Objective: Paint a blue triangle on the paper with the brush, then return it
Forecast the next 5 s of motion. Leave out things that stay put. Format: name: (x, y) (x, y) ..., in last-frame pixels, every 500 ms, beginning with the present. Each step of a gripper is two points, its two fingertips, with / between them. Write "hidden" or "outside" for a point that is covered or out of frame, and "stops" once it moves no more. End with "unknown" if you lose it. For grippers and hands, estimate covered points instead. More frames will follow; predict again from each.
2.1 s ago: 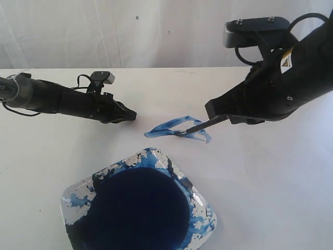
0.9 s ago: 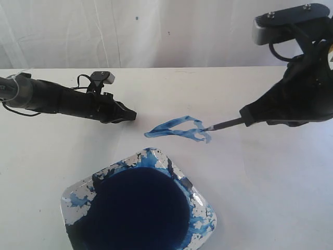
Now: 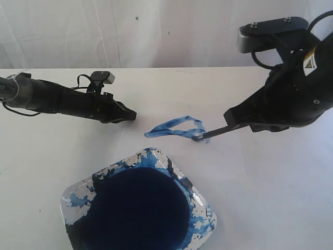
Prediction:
black paintbrush: (224, 130) (238, 136) (231, 101) (221, 99) (212, 109) (215, 119) (218, 127) (223, 135) (234, 139) (233, 119) (209, 171)
robot's right gripper: (255, 125)/(262, 123) (277, 135)/(283, 133) (271, 104)/(277, 101) (247, 110)/(253, 108) (239, 111)/(245, 109) (237, 121)/(243, 119) (250, 140)/(255, 138) (256, 150)/(262, 148) (278, 159)/(284, 157) (269, 128)/(275, 126) (251, 172)/(256, 169)

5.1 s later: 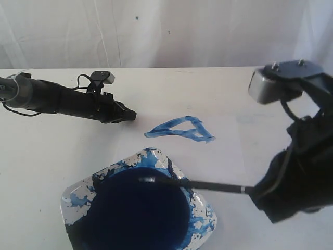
black paintbrush: (204, 185) (201, 220) (190, 221) (181, 222) stops
robot's right gripper: (258, 195)/(263, 191) (267, 249)/(272, 245) (270, 235)/(275, 230) outside/(282, 233) (276, 180)/(298, 167) outside outside outside outside outside outside

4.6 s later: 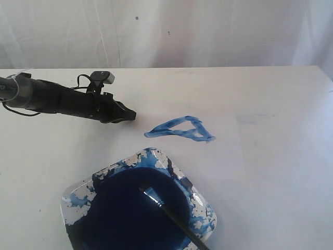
robot's left gripper: (136, 112)/(137, 111) (136, 112)/(137, 111) (136, 112)/(137, 111) (115, 63)/(116, 63) (61, 12)/(61, 11) (51, 38)/(51, 38) (60, 87)/(61, 87) (27, 35)/(28, 36) outside outside outside

